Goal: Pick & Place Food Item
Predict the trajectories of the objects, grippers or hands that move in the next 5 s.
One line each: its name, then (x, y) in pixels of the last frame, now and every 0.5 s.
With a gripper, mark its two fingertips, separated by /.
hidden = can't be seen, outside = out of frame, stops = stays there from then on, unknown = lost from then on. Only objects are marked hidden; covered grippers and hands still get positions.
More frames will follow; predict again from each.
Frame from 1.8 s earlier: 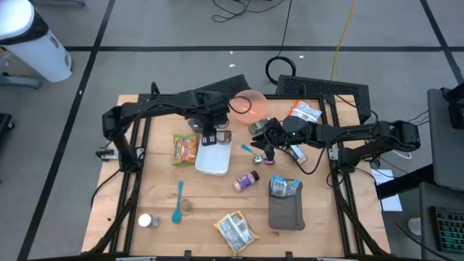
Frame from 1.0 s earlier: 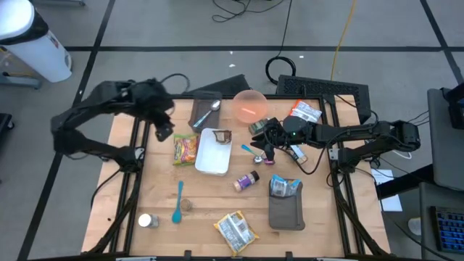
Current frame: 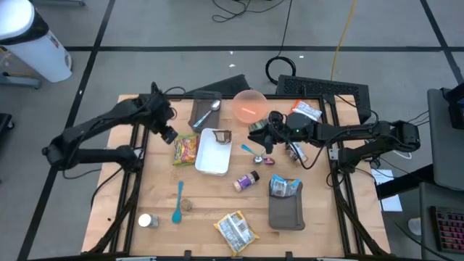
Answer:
robot's left gripper: (169, 132)/(174, 136) (173, 128)/(178, 132) (174, 134)/(178, 137) (174, 139)/(176, 141) (171, 139)/(171, 139) (169, 137)/(170, 138) (167, 134)/(172, 139) (169, 135)/(173, 139) (169, 142)/(173, 145) (171, 148)/(172, 148) (168, 147)/(168, 148)
robot's right gripper: (247, 137)/(249, 134) (248, 126)/(249, 124) stops

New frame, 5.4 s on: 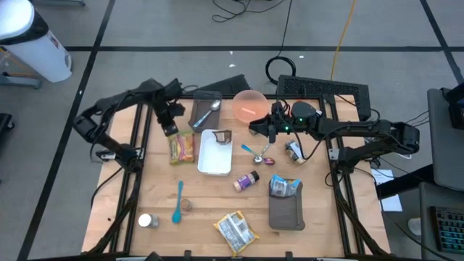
green and pink snack packet: (181, 148) (182, 144) (183, 144) (183, 144) (183, 144) (183, 145) (183, 146) (182, 147) (181, 144) (182, 133) (190, 119)
robot's left gripper: (171, 134)/(171, 134) (171, 128)/(171, 128) (166, 122)/(170, 125) (169, 129)/(175, 131) (172, 131)/(179, 133) (174, 133)/(181, 135) (177, 134)/(180, 136) (176, 137)/(176, 137) (178, 129)/(178, 130) (180, 126)/(180, 126) (185, 110)/(185, 110)
robot's right gripper: (249, 126)/(249, 123) (249, 126)/(249, 123) (249, 126)/(249, 123) (249, 126)/(250, 123) (249, 126)/(250, 123) (249, 126)/(249, 123) (249, 126)/(249, 123) (249, 126)/(249, 123) (249, 120)/(249, 116) (245, 114)/(245, 110) (233, 116)/(233, 111)

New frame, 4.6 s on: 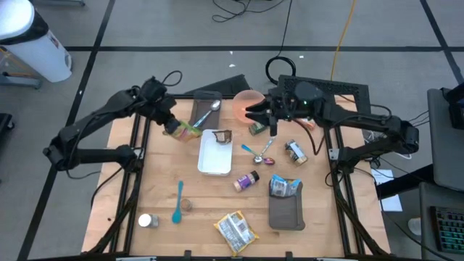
green and pink snack packet: (183, 130) (192, 117) (205, 125) (214, 124) (215, 123) (215, 121) (215, 122) (231, 119) (251, 120) (270, 144) (287, 183)
robot's left gripper: (181, 124)/(181, 124) (188, 109)/(188, 109) (206, 114)/(206, 114) (214, 112)/(214, 112) (215, 112)/(215, 112) (215, 112)/(215, 112) (215, 112)/(215, 112) (217, 99)/(218, 105) (195, 75)/(198, 82) (194, 91)/(196, 97) (199, 101)/(203, 105)
robot's right gripper: (245, 115)/(245, 110) (229, 118)/(229, 113) (219, 119)/(219, 113) (220, 117)/(221, 112) (221, 119)/(222, 114) (222, 117)/(222, 117) (222, 118)/(222, 118) (225, 110)/(225, 110) (260, 112)/(260, 112) (272, 140)/(272, 140) (291, 176)/(291, 176)

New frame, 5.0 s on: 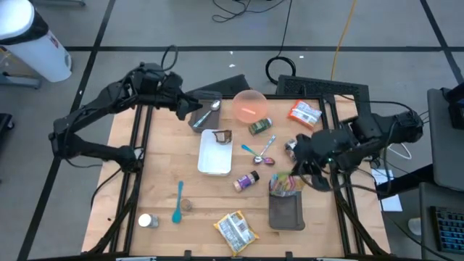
green and pink snack packet: (287, 183) (288, 191) (286, 192) (285, 193) (285, 193) (285, 194) stops
robot's left gripper: (199, 101)/(203, 105) (210, 116)/(214, 122) (213, 125)/(217, 132) stops
robot's right gripper: (291, 176)/(291, 176) (291, 190)/(291, 190) (288, 193)/(288, 193) (285, 194)/(285, 194) (283, 190)/(283, 190) (284, 189)/(284, 189) (285, 189)/(285, 189) (284, 191)/(284, 191) stops

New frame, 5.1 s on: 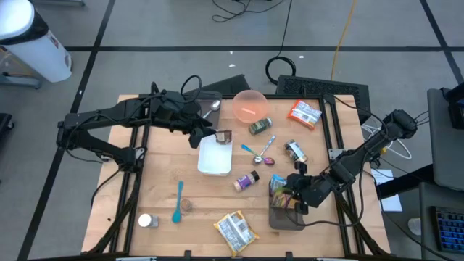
robot's left gripper: (213, 124)/(217, 132) (213, 124)/(217, 132) (215, 123)/(219, 130) (227, 113)/(230, 120) (246, 107)/(249, 116) (232, 98)/(234, 108) (203, 103)/(204, 112) (180, 131)/(183, 136) (182, 161)/(188, 166) (184, 190)/(191, 196) (181, 200)/(190, 204)
robot's right gripper: (283, 193)/(283, 189) (284, 191)/(284, 186) (282, 161)/(282, 155) (286, 119)/(287, 114) (279, 102)/(282, 99) (272, 104)/(276, 101) (267, 114)/(270, 108) (265, 156)/(261, 144) (266, 178)/(262, 165) (267, 179)/(262, 169) (268, 179)/(263, 169)

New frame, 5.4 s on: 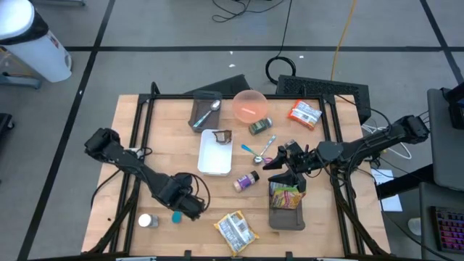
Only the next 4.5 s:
small brown spice jar: hidden hidden (186, 206) (186, 206) (186, 206) (186, 206) (186, 206) hidden hidden (222, 162)
robot's left gripper: (174, 200)/(184, 203) (174, 204)/(184, 207) (175, 200)/(189, 206) (179, 203)/(193, 209) (181, 205)/(194, 210) (179, 204)/(191, 208) (181, 205)/(189, 208) (184, 200)/(192, 204) (195, 184)/(203, 186) (218, 168)/(223, 169)

